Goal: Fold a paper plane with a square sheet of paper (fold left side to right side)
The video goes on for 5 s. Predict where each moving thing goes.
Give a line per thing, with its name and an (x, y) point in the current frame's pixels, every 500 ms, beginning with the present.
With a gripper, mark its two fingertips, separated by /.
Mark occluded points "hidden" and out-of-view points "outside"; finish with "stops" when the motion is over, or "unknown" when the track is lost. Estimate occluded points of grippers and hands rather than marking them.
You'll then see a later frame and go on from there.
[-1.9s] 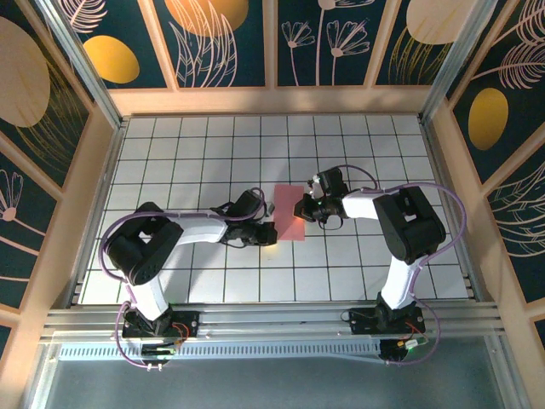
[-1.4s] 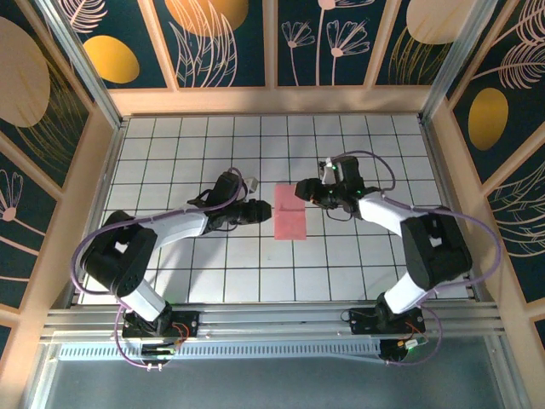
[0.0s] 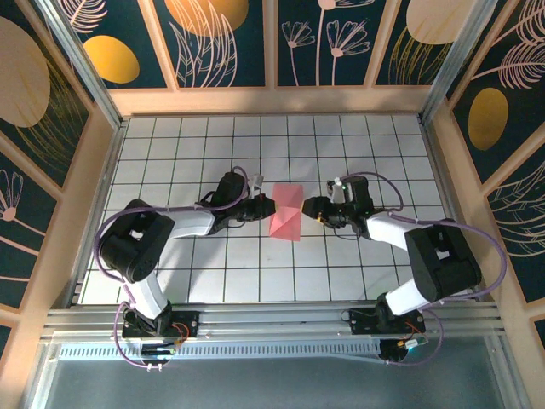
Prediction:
pink folded paper: (287, 212) (286, 213) (284, 213) (283, 212) (286, 204) (295, 176) (298, 153) (294, 154) (289, 159) (280, 162) (264, 173)
robot's left gripper: (276, 208)/(276, 208) (275, 207)/(275, 207) (274, 209)/(274, 209) (272, 213)/(272, 213) (264, 209)/(272, 205) (245, 185)/(260, 178) (276, 175)/(279, 170) (290, 177)/(290, 174) (288, 175)/(288, 175) (278, 168)/(278, 168) (261, 189)/(261, 189)
robot's right gripper: (301, 209)/(311, 215) (292, 208)/(300, 214) (285, 206)/(293, 211) (284, 207)/(290, 211) (289, 208)/(289, 208) (308, 165)/(308, 165) (308, 152)/(308, 152) (306, 153)/(306, 153) (308, 157)/(309, 158) (338, 160)/(355, 165) (353, 171)/(381, 180)

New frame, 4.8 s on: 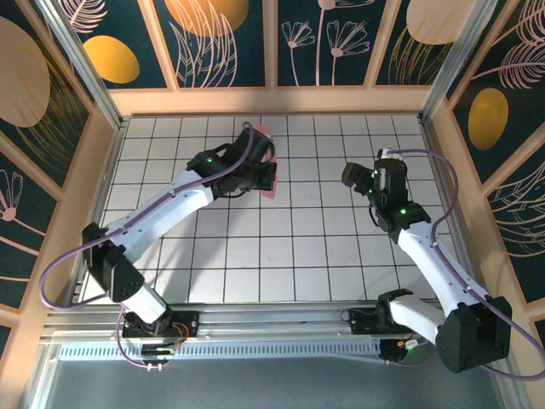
pink folded paper: (266, 160) (262, 193) (268, 213) (273, 217) (273, 218) stops
robot's left gripper: (268, 176)/(268, 176) (255, 204)/(255, 204) (265, 221)/(266, 222) (282, 221)/(296, 223) (268, 191)/(281, 187) (243, 194)/(256, 185) (243, 194)/(256, 184) (250, 210)/(259, 205) (259, 224)/(265, 221) stops
robot's right gripper: (351, 168)/(378, 177) (354, 174)/(381, 182) (351, 175)/(377, 184) (345, 178)/(371, 186) (323, 189)/(334, 193) (291, 218)/(291, 218) stops

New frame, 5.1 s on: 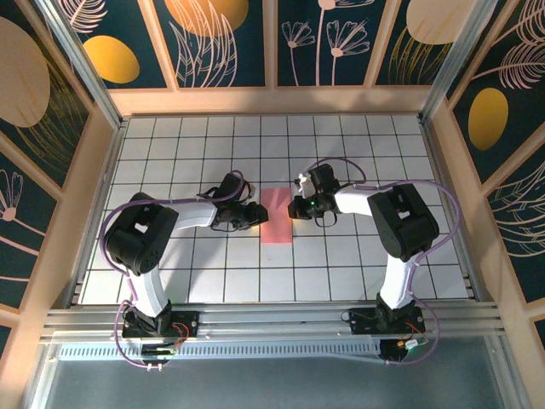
robot's left gripper: (261, 222)/(267, 220) (265, 222)/(269, 220) (266, 222)/(266, 222) (266, 223)/(266, 223) (267, 223)/(267, 223) (267, 223)/(267, 223) (257, 217)/(263, 213) (265, 202)/(267, 201) (275, 215)/(276, 215) stops
robot's right gripper: (289, 215)/(289, 215) (289, 215)/(289, 215) (291, 211)/(299, 210) (274, 246)/(289, 231) (273, 249)/(287, 230) (267, 237)/(275, 227) (272, 239)/(272, 239) (271, 238)/(271, 237) (272, 240)/(272, 240) (277, 235)/(277, 235) (279, 233)/(279, 233)

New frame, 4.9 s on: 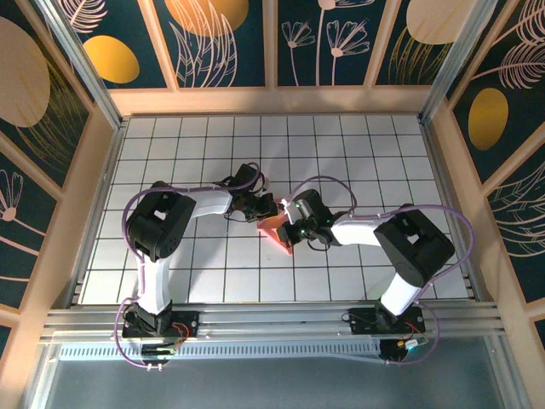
robot's left gripper: (276, 215)/(276, 215) (276, 215)/(276, 215) (276, 215)/(276, 215) (276, 215)/(276, 215) (276, 215)/(276, 215) (276, 215)/(276, 215) (276, 215)/(276, 215) (275, 214)/(279, 213) (262, 196)/(264, 195) (272, 221)/(273, 221) (274, 229)/(274, 229)

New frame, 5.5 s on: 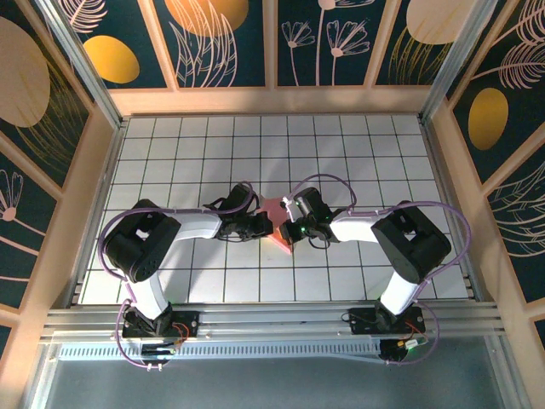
robot's right gripper: (282, 232)/(282, 232) (282, 232)/(282, 232) (282, 230)/(285, 229) (287, 223)/(291, 223) (282, 242)/(282, 242) (284, 248)/(284, 248) stops

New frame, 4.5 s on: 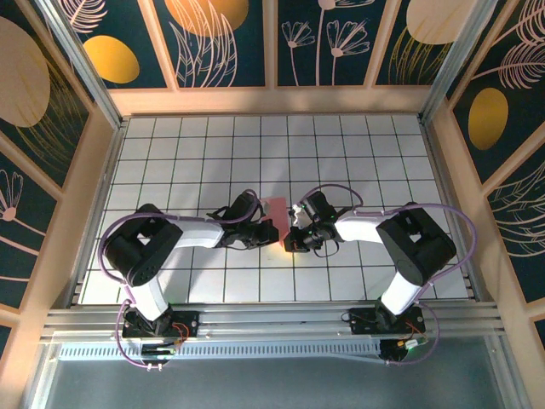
robot's left gripper: (278, 239)/(278, 239) (279, 238)/(279, 238) (274, 235)/(274, 235) (254, 222)/(254, 222) (256, 215)/(256, 215) (267, 229)/(268, 229) stops
robot's right gripper: (285, 250)/(285, 250) (285, 250)/(285, 250) (285, 250)/(285, 250) (284, 249)/(284, 249) (283, 248)/(283, 248) (283, 248)/(283, 248) (283, 248)/(283, 248) (275, 240)/(275, 240) (274, 242)/(274, 242) (280, 248)/(280, 248) (290, 253)/(290, 253)

